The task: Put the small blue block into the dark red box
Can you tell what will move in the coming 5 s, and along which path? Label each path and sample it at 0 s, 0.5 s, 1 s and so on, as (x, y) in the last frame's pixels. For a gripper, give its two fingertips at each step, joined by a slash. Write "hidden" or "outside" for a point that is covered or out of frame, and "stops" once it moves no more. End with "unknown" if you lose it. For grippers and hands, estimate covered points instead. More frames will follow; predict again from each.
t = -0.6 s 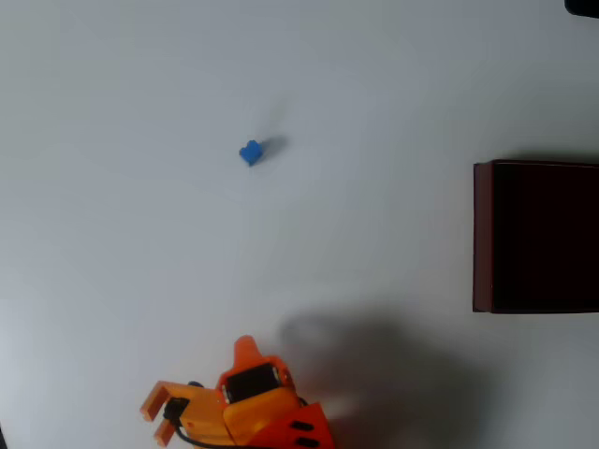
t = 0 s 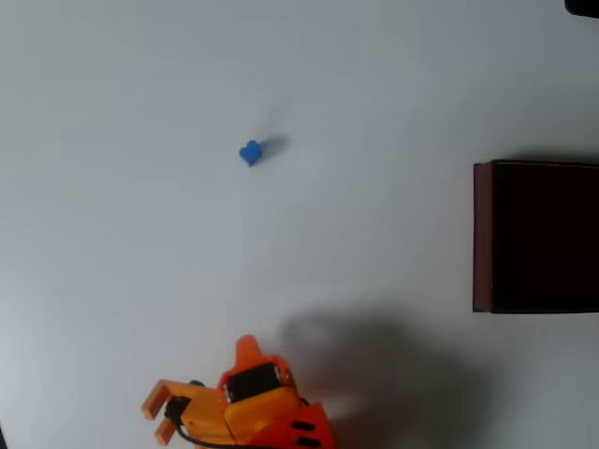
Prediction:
gripper: (249, 345)/(249, 345) (245, 346)/(245, 346) (240, 333)/(240, 333) (270, 297)/(289, 283) (285, 263)/(323, 257) (260, 251)/(300, 271) (235, 193)/(272, 227) (214, 161)/(251, 199) (212, 150)/(249, 186) (224, 142)/(260, 176) (228, 129)/(266, 162)

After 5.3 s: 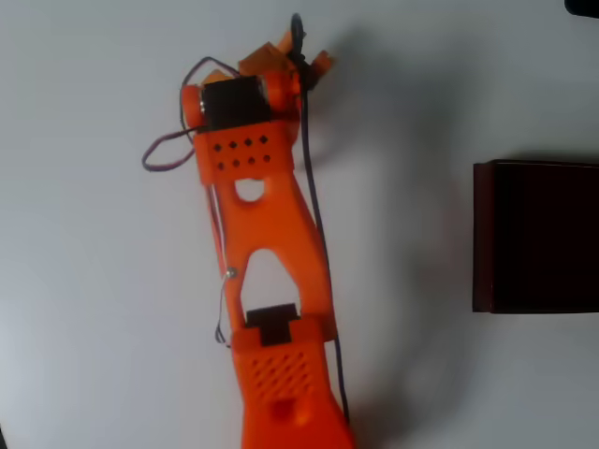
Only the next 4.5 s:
gripper: (237, 134)/(275, 167) (242, 143)/(280, 174) (240, 141)/(247, 145) (283, 155)/(289, 158) (465, 195)/(472, 194) (570, 267)/(578, 266) (491, 258)/(504, 252) (341, 289)/(341, 289) (234, 336)/(234, 336) (223, 356)/(223, 356)

